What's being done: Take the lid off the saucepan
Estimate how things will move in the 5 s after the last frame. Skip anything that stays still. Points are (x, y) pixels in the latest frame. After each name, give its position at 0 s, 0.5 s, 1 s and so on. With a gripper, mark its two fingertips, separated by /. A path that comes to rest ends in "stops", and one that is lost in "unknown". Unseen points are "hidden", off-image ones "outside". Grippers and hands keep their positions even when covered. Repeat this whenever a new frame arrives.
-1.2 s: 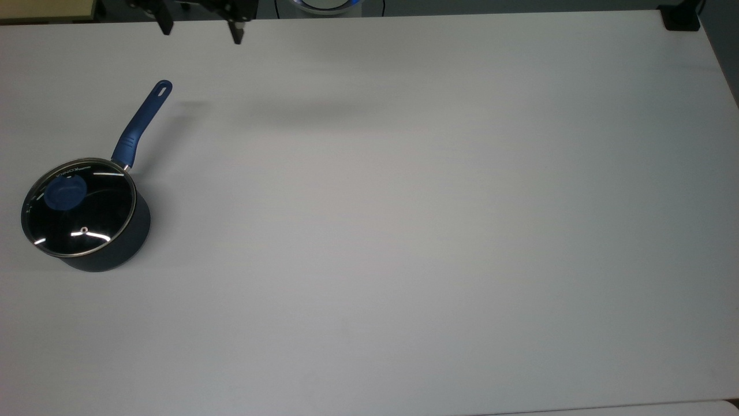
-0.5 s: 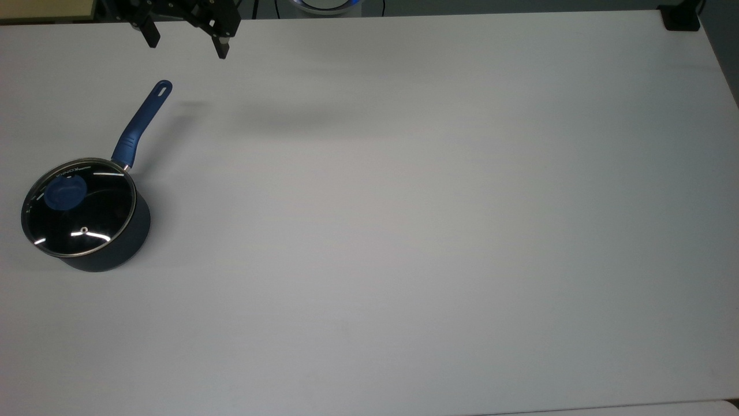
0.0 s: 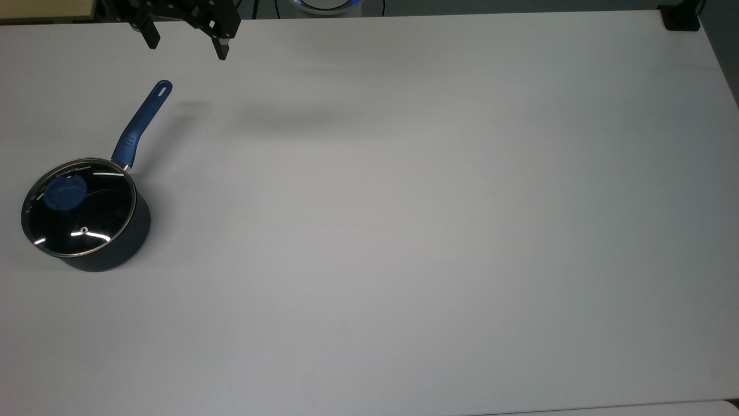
gripper: (157, 45)/(221, 56) (129, 61)/(193, 75) (100, 84)/(160, 101) (36, 118)/(95, 135) (20, 137)/(78, 152) (32, 179)/(89, 193) (35, 185)/(91, 199) (44, 190)/(100, 203) (45, 192)/(100, 205) (50, 196)/(92, 207) (51, 197)/(91, 207)

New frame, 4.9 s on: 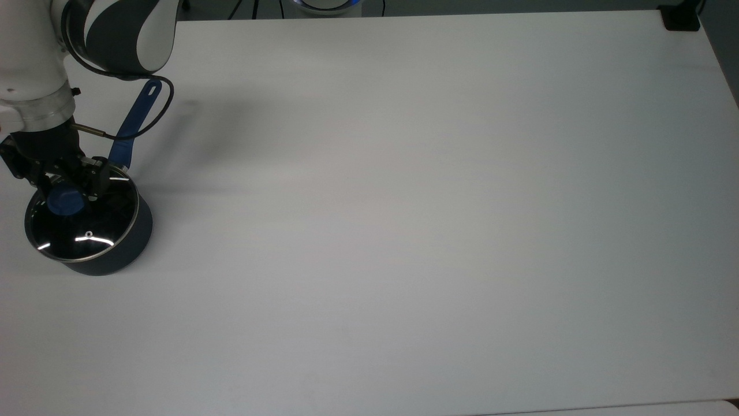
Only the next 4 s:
glass lid with blue knob: (82, 211) (68, 208) (176, 183) (267, 152) (302, 151) (318, 158) (323, 169) (311, 170) (311, 170)
gripper: (52, 197)/(91, 207) (37, 191)/(78, 201) (134, 170)/(179, 173) (247, 139)/(289, 137) (281, 144)/(318, 141) (299, 148)/(334, 149) (305, 158)/(340, 160) (256, 131)/(308, 140) (213, 66)/(274, 77)

